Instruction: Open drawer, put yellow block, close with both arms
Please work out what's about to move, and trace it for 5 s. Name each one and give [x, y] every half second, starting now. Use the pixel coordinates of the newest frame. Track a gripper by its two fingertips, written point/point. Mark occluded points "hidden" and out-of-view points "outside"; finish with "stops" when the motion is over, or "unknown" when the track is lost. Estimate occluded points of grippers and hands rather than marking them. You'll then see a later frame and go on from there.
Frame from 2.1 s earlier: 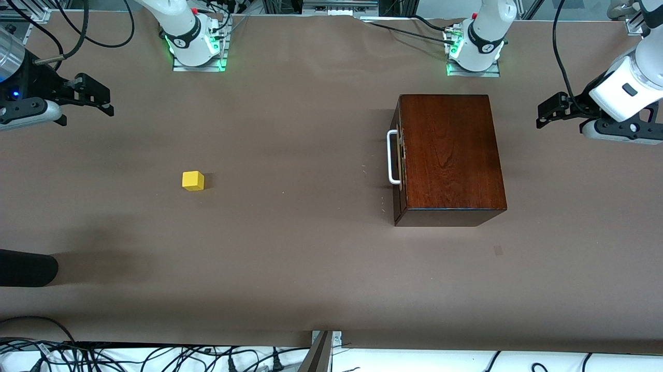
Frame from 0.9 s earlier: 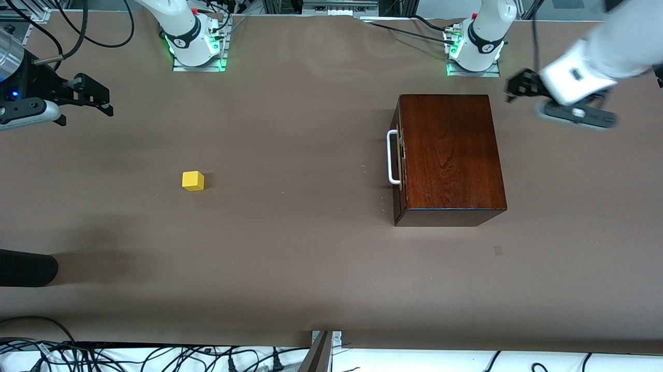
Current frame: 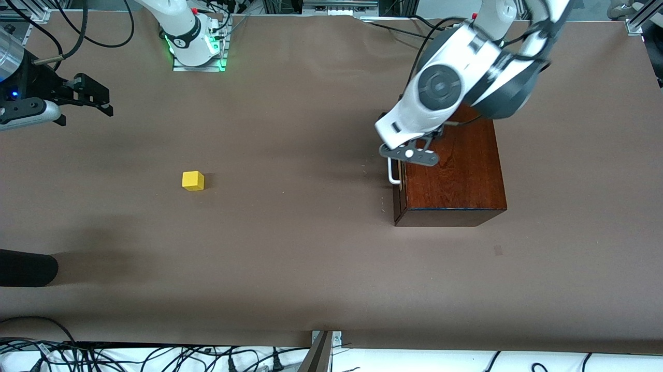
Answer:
wooden drawer with white handle: [437, 158] [437, 158] [437, 158] [437, 158] [437, 158] [437, 158] [437, 158] [430, 158] [419, 158] [409, 158] [404, 158]
robot's left gripper: [389, 128]/[422, 135] [370, 138]/[401, 141] [369, 146]/[399, 147] [369, 152]/[398, 154] [367, 154]/[396, 156] [366, 155]/[394, 156] [365, 156]/[393, 156] [355, 159]/[383, 159] [338, 157]/[367, 157] [332, 157]/[361, 158] [328, 158]/[357, 159]

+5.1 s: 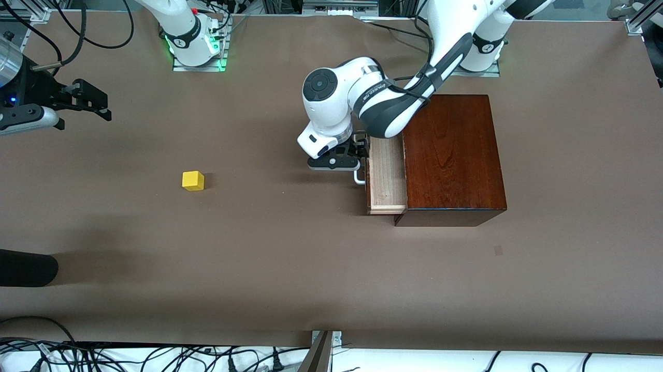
yellow block: [193, 181] [193, 181] [193, 181] [193, 181] [193, 181] [192, 182] [191, 185] [191, 188] [199, 188] [269, 163] [333, 145]
robot's left gripper: [329, 158]/[359, 159] [352, 150]/[384, 149] [409, 157]/[448, 155] [461, 130]/[503, 132] [523, 124]/[564, 132] [537, 123]/[580, 129] [537, 128]/[580, 134] stops
robot's right gripper: [65, 125]/[108, 117] [87, 145]/[127, 138] [120, 171]/[154, 165] [147, 179]/[177, 175] [167, 178]/[195, 176] [176, 180]/[203, 177] [185, 181]/[201, 180] [181, 189]/[197, 187] [185, 189]/[205, 184] [257, 165]/[275, 153] [326, 147]/[338, 132]

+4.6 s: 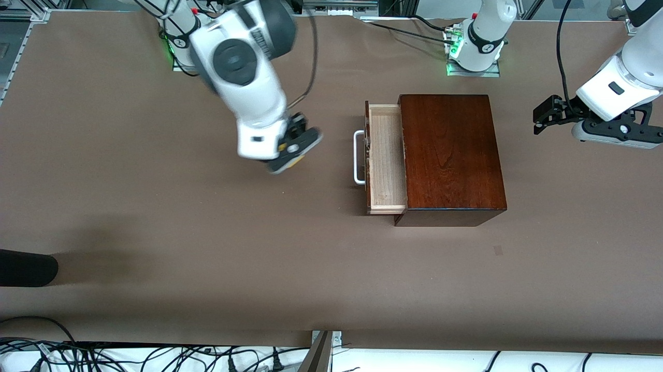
yellow block: [291, 155] [351, 141] [379, 133] [387, 129] [387, 133] [386, 137] [384, 142] stops
robot's right gripper: [278, 158]/[295, 146] [342, 146]/[352, 130] [371, 141]/[378, 126] [384, 137]/[388, 122] [384, 143]/[386, 128] [385, 145]/[385, 130] [382, 149]/[382, 134] [379, 153]/[379, 139] [379, 156]/[379, 139] [385, 151]/[385, 126] [341, 163]/[352, 132]

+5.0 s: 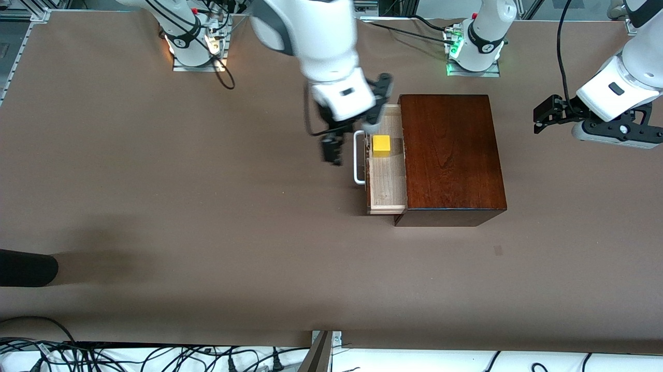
wooden drawer with white handle: [404, 158] [404, 158] [404, 158] [404, 158] [404, 158] [404, 158] [404, 158] [404, 158] [410, 158] [422, 158] [434, 158]
robot's left gripper: [537, 129]/[580, 135] [535, 125]/[577, 132] [532, 124]/[574, 131] [507, 108]/[546, 118] [451, 91]/[485, 110] [396, 111]/[410, 142] [349, 134]/[351, 163] [350, 140]/[348, 167] [365, 142]/[365, 170] [383, 142]/[384, 171] [391, 142]/[393, 170]
robot's right gripper: [336, 164]/[348, 134] [225, 174]/[255, 141] [165, 157]/[202, 130] [113, 154]/[152, 137] [85, 147]/[123, 136] [87, 143]/[127, 134] [79, 143]/[120, 134] [84, 142]/[125, 133] stops

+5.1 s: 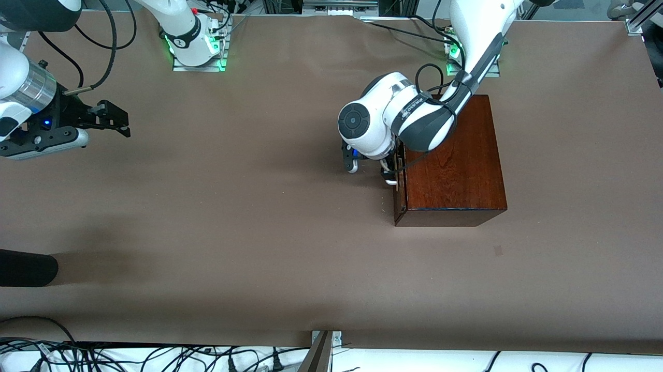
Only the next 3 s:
robot's left gripper: [392, 142]/[394, 170] [396, 141]/[398, 170] [399, 135]/[407, 165] [468, 120]/[493, 149] [532, 124]/[568, 147] [533, 129]/[575, 134] [534, 127]/[575, 132]

